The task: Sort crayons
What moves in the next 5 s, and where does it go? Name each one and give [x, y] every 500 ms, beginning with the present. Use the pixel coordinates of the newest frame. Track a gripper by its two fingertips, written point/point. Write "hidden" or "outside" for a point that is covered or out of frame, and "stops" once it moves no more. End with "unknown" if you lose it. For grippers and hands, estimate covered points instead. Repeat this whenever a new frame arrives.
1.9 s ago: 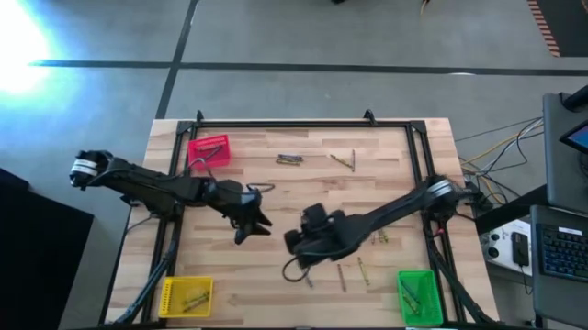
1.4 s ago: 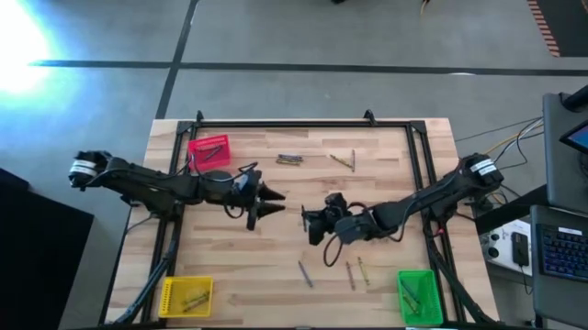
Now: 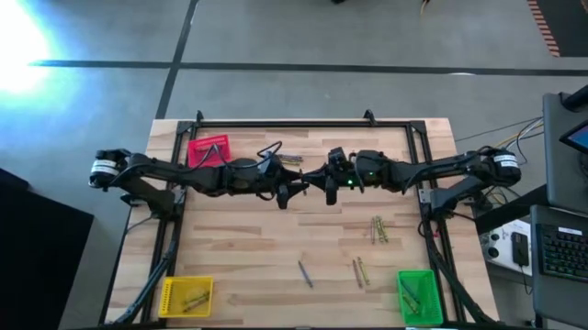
violet crayon: [303, 182] [301, 184] [248, 216] [183, 291] stops
robot's left gripper: [304, 175]/[309, 183] [305, 185]/[305, 185] [247, 223]/[247, 223] [170, 291]/[171, 293] [177, 289]/[179, 298] [220, 253]/[225, 262] [237, 232]/[242, 241] [240, 226]/[245, 235] [239, 224]/[244, 233] [240, 195]/[244, 203] [251, 196]/[254, 203]
robot's right gripper: [301, 177]/[301, 177] [295, 176]/[295, 176] [301, 169]/[302, 165] [314, 162]/[319, 157] [322, 156]/[328, 150] [369, 209]/[377, 204] [386, 222]/[391, 220] [382, 226]/[386, 224] [383, 227]/[384, 226] [381, 228]/[381, 228] [423, 280]/[423, 280]

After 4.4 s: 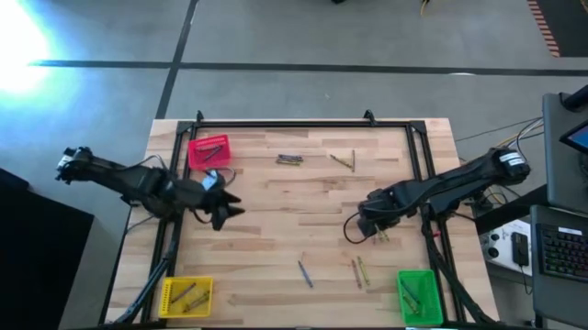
blue crayon: [305, 273] [305, 273] [305, 273] [305, 273] [305, 273] [305, 273] [306, 273] [302, 267] [259, 251] [211, 252] [203, 266]
light green crayon: [382, 228] hidden hidden hidden hidden [415, 287] stops
robot's left gripper: [241, 201]/[245, 210] [247, 196]/[250, 205] [270, 193]/[271, 199] [276, 206]/[276, 213] [293, 243]/[289, 248] [304, 261]/[299, 266] [305, 263]/[301, 268] [301, 261]/[300, 261] [252, 245]/[252, 245] [192, 254]/[192, 254] [178, 285]/[178, 285]
robot's right gripper: [381, 226]/[381, 226] [413, 269]/[413, 269] [421, 284]/[425, 282] [389, 269]/[397, 265] [375, 240]/[383, 237] [379, 246]/[386, 243] [380, 246]/[387, 242] [381, 245]/[387, 241] [379, 231]/[386, 227] [362, 223]/[368, 219] [362, 218]/[367, 214]

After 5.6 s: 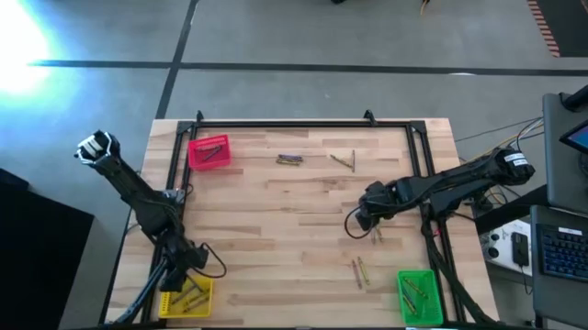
blue crayon: [193, 282] [189, 289] [188, 295] [191, 300] stops
yellow-orange crayon: [378, 230] [378, 230] [378, 230] [379, 229] [353, 213] [296, 181] [257, 154] [231, 141] [225, 147] [219, 154] [216, 158]
robot's left gripper: [183, 281]/[180, 291] [218, 244]/[216, 255] [229, 228]/[228, 236] [248, 196]/[249, 202] [254, 172]/[254, 176] [224, 133]/[227, 137] [208, 131]/[212, 133] [201, 136]/[205, 138] [203, 139]/[207, 141] [202, 140]/[206, 143] [207, 143]/[211, 145]
robot's right gripper: [370, 218]/[380, 212] [382, 228]/[391, 223] [380, 230]/[386, 228] [383, 228]/[384, 228] [369, 218]/[369, 218] [279, 176]/[279, 176] [234, 143]/[234, 143] [231, 132]/[231, 132] [228, 140]/[228, 140] [225, 146]/[231, 142] [277, 143]/[284, 137]

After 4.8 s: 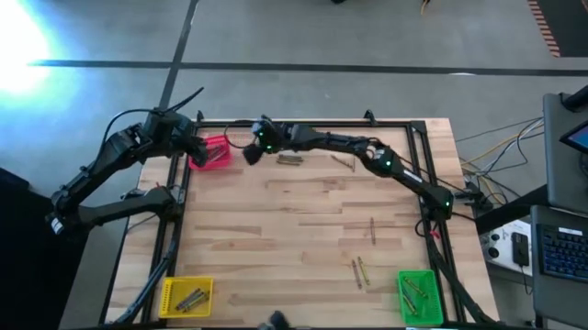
yellow crayon: [288, 163] [288, 163] [287, 165] [287, 168] [278, 181] [271, 191] [267, 195] stops
purple crayon: [289, 160] [289, 160] [289, 162] [288, 164] [284, 170] [279, 173] stops
reddish-brown crayon: [291, 159] [291, 159] [292, 161] [292, 164] [291, 172] [290, 174] stops
robot's left gripper: [203, 140]/[206, 143] [230, 160]/[233, 162] [244, 160]/[246, 162] [243, 154]/[246, 156] [244, 155]/[247, 157] [247, 161]/[249, 163] [248, 161]/[250, 163] [249, 159]/[251, 161] [273, 166]/[275, 168] [302, 165]/[304, 168] [308, 160]/[310, 163]
robot's right gripper: [249, 147]/[257, 142] [306, 143]/[312, 137] [292, 151]/[298, 146] [301, 164]/[307, 159] [296, 165]/[301, 159] [301, 170]/[305, 164] [304, 168]/[304, 168] [321, 178]/[321, 178] [361, 215]/[361, 215] [412, 275]/[412, 275] [416, 297]/[417, 296]

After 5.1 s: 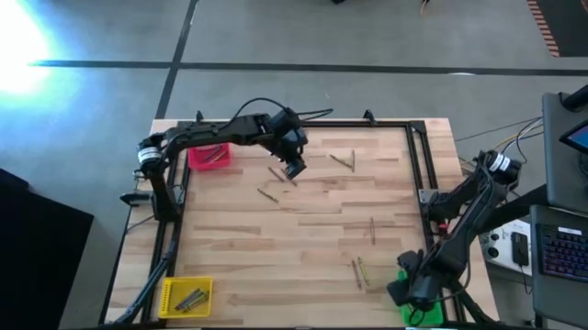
yellow crayon: [267, 195] [267, 195] [267, 195] hidden hidden hidden hidden hidden [208, 153] stops
robot's left gripper: [304, 163]/[305, 166] [291, 171]/[293, 175] [262, 187]/[266, 192] [266, 189]/[268, 197] [260, 214]/[257, 223] [260, 219]/[259, 222] [268, 208]/[268, 208] [244, 149]/[244, 150] [216, 140]/[218, 141] [224, 144]/[229, 149] [256, 148]/[258, 153]
robot's right gripper: [415, 297]/[417, 296] [389, 275]/[394, 272] [370, 244]/[374, 241] [362, 228]/[367, 225] [362, 227]/[367, 223] [362, 220]/[367, 216] stops

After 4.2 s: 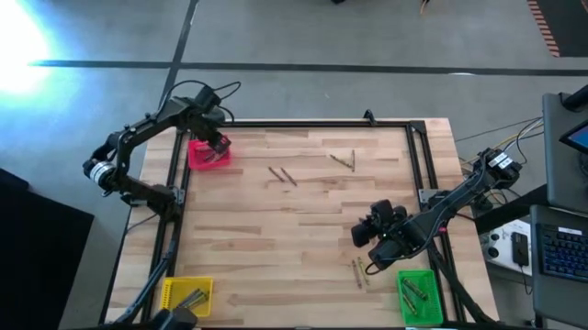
reddish-brown crayon: [288, 177] [288, 177] [288, 177] [288, 177] [291, 175] [294, 173] [300, 170] [312, 163] [322, 157] [325, 155] [327, 155]
robot's left gripper: [215, 141]/[218, 144] [237, 145]/[241, 150] [263, 156]/[264, 161] [280, 165]/[280, 170] [282, 177]/[281, 182] [276, 175]/[274, 180] [279, 174]/[279, 175] [264, 184]/[264, 184] [223, 238]/[223, 238] [187, 288]/[187, 288] [196, 294]/[198, 297]
robot's right gripper: [361, 219]/[366, 217] [361, 221]/[366, 218] [358, 220]/[363, 218] [357, 221]/[362, 218] [356, 225]/[362, 223] [356, 225]/[361, 223] [356, 225]/[361, 223] [353, 216]/[359, 215] [353, 209]/[358, 205] [346, 215]/[350, 211] [358, 225]/[365, 220]

